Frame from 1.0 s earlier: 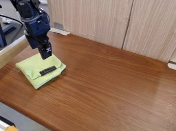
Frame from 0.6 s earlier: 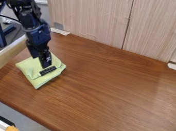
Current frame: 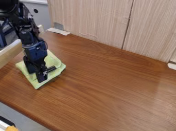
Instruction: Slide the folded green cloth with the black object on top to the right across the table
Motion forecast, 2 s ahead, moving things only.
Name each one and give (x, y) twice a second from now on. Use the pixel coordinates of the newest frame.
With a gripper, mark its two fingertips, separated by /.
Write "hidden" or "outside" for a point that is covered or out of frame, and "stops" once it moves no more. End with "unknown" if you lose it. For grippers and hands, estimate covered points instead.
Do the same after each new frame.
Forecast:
folded green cloth: (41, 68) (42, 68) (44, 67) (65, 70) (77, 72)
black strip: (48, 71) (48, 70) (50, 69) (70, 72) (83, 75)
black robot gripper: (33, 72)/(43, 81) (35, 73)/(43, 80) (38, 73)/(45, 79) (58, 75)/(64, 82) (70, 73)/(76, 83)

